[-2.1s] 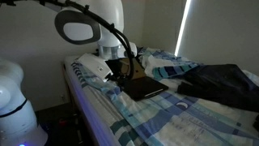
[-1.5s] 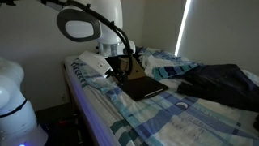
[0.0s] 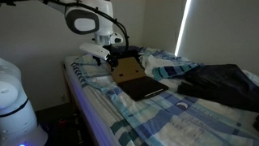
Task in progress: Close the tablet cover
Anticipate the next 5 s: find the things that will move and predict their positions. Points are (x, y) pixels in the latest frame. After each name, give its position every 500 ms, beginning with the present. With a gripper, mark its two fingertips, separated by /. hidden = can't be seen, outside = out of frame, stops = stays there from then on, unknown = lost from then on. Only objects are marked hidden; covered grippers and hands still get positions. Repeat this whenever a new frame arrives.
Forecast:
gripper: (112, 71)/(100, 66) (111, 70)/(101, 64) (110, 61)/(100, 57) (109, 54)/(99, 51) (108, 55)/(98, 52) (104, 55)/(95, 52) (106, 54)/(97, 51) (107, 54)/(98, 52) (107, 56)/(98, 53) (108, 57)/(100, 54) (109, 57)/(104, 56)

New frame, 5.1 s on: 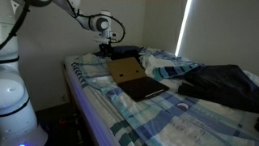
gripper: (109, 57)/(105, 56) (110, 59)/(110, 59) (113, 60)/(112, 60) (113, 61)/(113, 62) (114, 63)/(114, 63) (115, 61)/(114, 61) (114, 60)/(114, 60) (114, 61)/(114, 61) (116, 60)/(115, 60) (117, 58)/(117, 58) (119, 57)/(119, 57)

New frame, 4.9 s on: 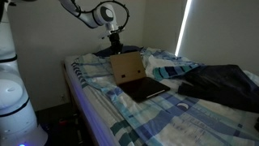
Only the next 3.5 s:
black tablet with tan-lined cover: (138, 77) (138, 77) (140, 81) (143, 86) (144, 89) stops
gripper: (119, 57)/(118, 57) (119, 58)/(119, 58) (122, 59)/(121, 59) (123, 64)/(122, 64) (122, 69)/(122, 69) (121, 68)/(119, 68) (117, 64)/(112, 63) (114, 62)/(106, 59)

